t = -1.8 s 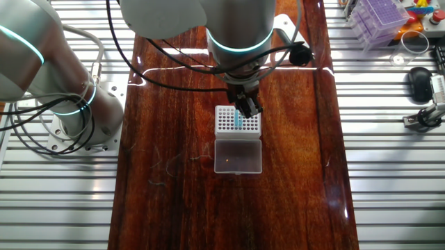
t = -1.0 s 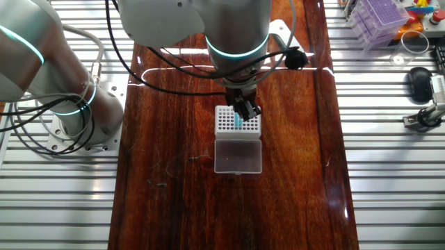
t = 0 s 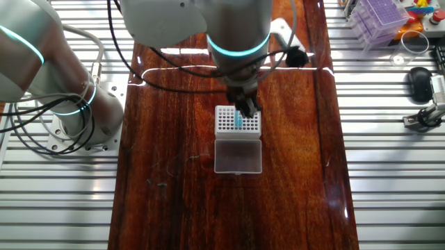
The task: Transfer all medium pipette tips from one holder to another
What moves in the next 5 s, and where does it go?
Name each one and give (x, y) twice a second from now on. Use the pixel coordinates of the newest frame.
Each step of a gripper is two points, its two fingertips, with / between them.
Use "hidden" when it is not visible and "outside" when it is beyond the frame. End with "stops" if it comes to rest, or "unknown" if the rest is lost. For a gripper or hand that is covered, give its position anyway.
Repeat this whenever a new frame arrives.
gripper: (241, 108)/(245, 115) (241, 76)/(244, 82) (238, 46)/(240, 52) (238, 45)/(240, 50) (238, 45)/(241, 50) (228, 26)/(231, 31) (226, 22)/(229, 27) (222, 23)/(224, 28) stops

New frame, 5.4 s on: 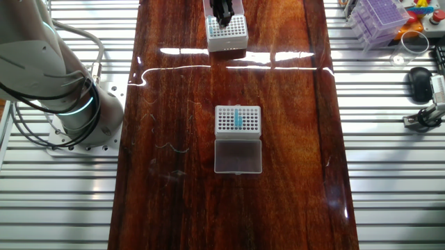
blue pipette tip: (221, 28) (221, 28) (221, 27) (220, 25) (221, 23) (226, 26) (232, 40) (232, 42) (234, 46) (245, 70) (252, 93)
gripper: (220, 23)/(222, 28) (221, 26)/(222, 27) (221, 23)/(221, 25) (220, 20)/(220, 22) (221, 15)/(221, 17) (229, 21)/(230, 22) (233, 34)/(234, 36) (234, 34)/(235, 36) (233, 34)/(234, 36) (242, 59)/(243, 61) (255, 88)/(256, 90)

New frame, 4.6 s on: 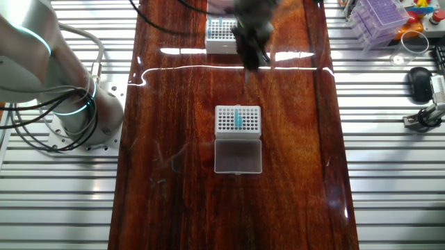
blue pipette tip: (247, 75) (254, 98) (250, 105) (246, 108) (244, 112) stops
gripper: (246, 65)/(247, 67) (254, 91)/(255, 93) (251, 98)/(252, 100) (247, 101)/(248, 103) (244, 105)/(245, 107) stops

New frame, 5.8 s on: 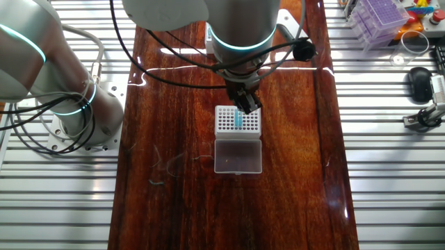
gripper: (239, 105)/(241, 107) (238, 106)/(239, 107) (240, 106)/(241, 108) (240, 105)/(241, 107) (239, 105)/(241, 107) (238, 106)/(239, 108) (239, 105)/(240, 107) (238, 105)/(240, 107) (236, 99)/(243, 111) (245, 73)/(252, 85) (244, 39)/(249, 51)

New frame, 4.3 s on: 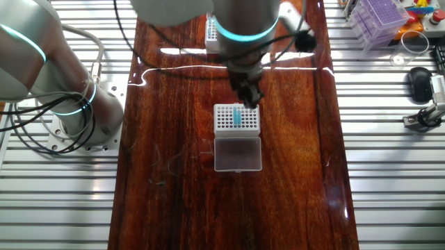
gripper: (239, 93)/(246, 105) (245, 58)/(251, 70) (241, 29)/(245, 40) (236, 27)/(241, 39) (237, 31)/(240, 37) (219, 22)/(225, 32) (208, 22)/(213, 32) (206, 26)/(210, 34) (206, 29)/(209, 34) (207, 29)/(210, 34) (210, 30)/(211, 34)

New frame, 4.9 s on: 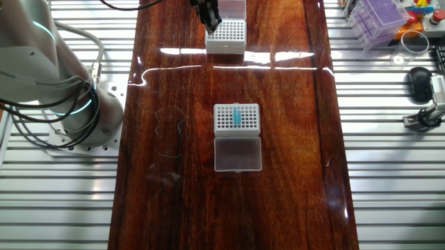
blue pipette tip: (209, 33) (212, 32) (212, 26) (214, 24) (216, 24) (218, 27) (220, 44) (221, 60) (226, 68) (237, 81) (246, 95)
gripper: (209, 30)/(211, 34) (212, 29)/(213, 30) (213, 22)/(213, 23) (214, 14)/(214, 16) (217, 17)/(218, 19) (217, 17)/(218, 18) (221, 38)/(222, 39) (222, 54)/(223, 55) (224, 57)/(225, 58) (246, 77)/(247, 78) (248, 88)/(249, 90)

